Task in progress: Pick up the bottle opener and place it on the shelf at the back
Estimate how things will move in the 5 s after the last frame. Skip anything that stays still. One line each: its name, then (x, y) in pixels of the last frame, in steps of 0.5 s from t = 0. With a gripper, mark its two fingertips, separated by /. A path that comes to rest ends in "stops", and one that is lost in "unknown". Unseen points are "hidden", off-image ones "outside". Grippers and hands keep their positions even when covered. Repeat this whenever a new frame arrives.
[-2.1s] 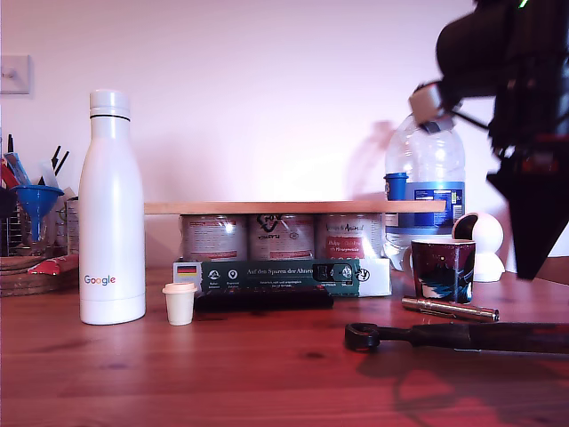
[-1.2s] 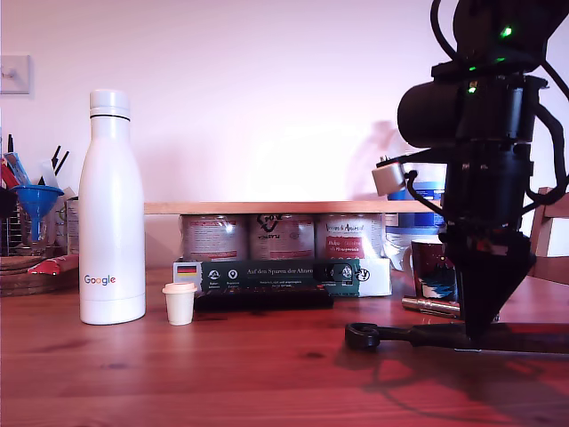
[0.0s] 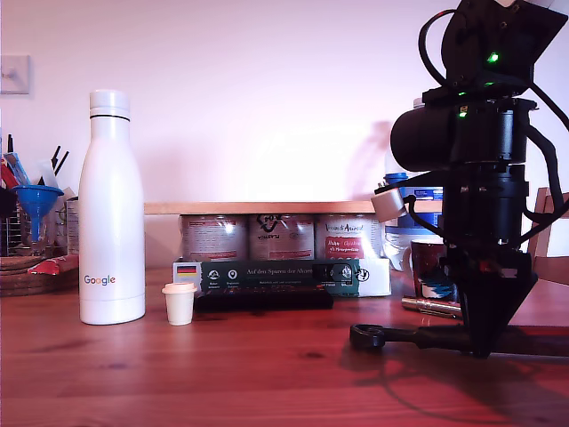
dark bottle opener with wooden handle: (470, 339) (464, 322) (452, 305) (439, 314) (447, 338) (443, 338) (442, 339) (441, 339) (436, 336) (411, 294) (410, 289)
black robot gripper: (482, 357)/(476, 350) (467, 339)/(463, 332) (447, 319)/(445, 312) (435, 328)/(432, 321) (445, 354)/(442, 347) (433, 354)/(427, 342) (421, 355)/(418, 345) (418, 355)/(416, 347) (414, 352)/(413, 345) (390, 310)/(388, 305) (389, 308)/(387, 302)

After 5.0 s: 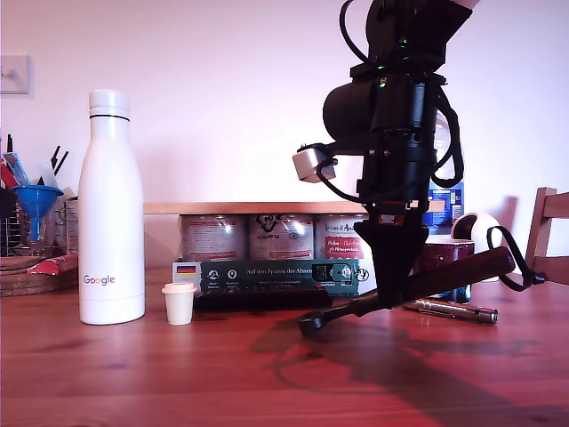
dark bottle opener with wooden handle: (410, 289) (397, 277) (368, 244) (359, 230) (333, 172) (329, 149) (333, 128) (315, 132) (307, 174) (313, 191) (312, 191)
black robot gripper: (389, 308)/(387, 302) (376, 296)/(376, 291) (350, 263)/(350, 258) (338, 249)/(339, 244) (309, 189)/(310, 185) (304, 165)/(306, 161) (308, 143)/(311, 140) (293, 143)/(296, 140) (286, 181)/(290, 179) (288, 185)/(295, 184) (288, 169)/(294, 167)

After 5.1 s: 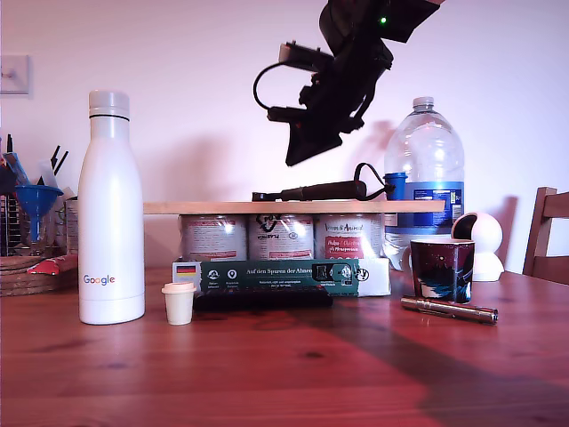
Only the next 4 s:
black robot gripper: (288, 165)/(294, 163) (309, 154)/(312, 153) (328, 87)/(332, 86) (341, 100)/(345, 99) (365, 122)/(369, 121) (396, 138)/(400, 137) (447, 133)/(449, 130) (505, 116)/(504, 111) (531, 84)/(530, 77)

